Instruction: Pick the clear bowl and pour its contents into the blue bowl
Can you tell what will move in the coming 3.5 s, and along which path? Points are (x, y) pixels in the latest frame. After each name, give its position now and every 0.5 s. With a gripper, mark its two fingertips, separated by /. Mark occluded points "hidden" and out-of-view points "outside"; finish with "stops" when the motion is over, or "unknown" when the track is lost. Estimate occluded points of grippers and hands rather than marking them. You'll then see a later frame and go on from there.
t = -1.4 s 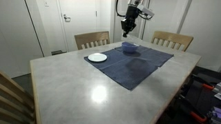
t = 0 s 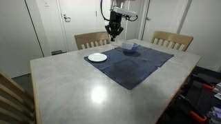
clear plastic container: (122, 44) (123, 49) (124, 51) (123, 51) (122, 51) (120, 53) (119, 54) (119, 54)
robot gripper: (112, 41)/(113, 41) (113, 47)/(114, 47) (114, 50)/(115, 50) (114, 51)/(115, 50) (114, 51)/(115, 51) (113, 51)/(114, 51) (111, 51)/(114, 50) (108, 49)/(115, 48)

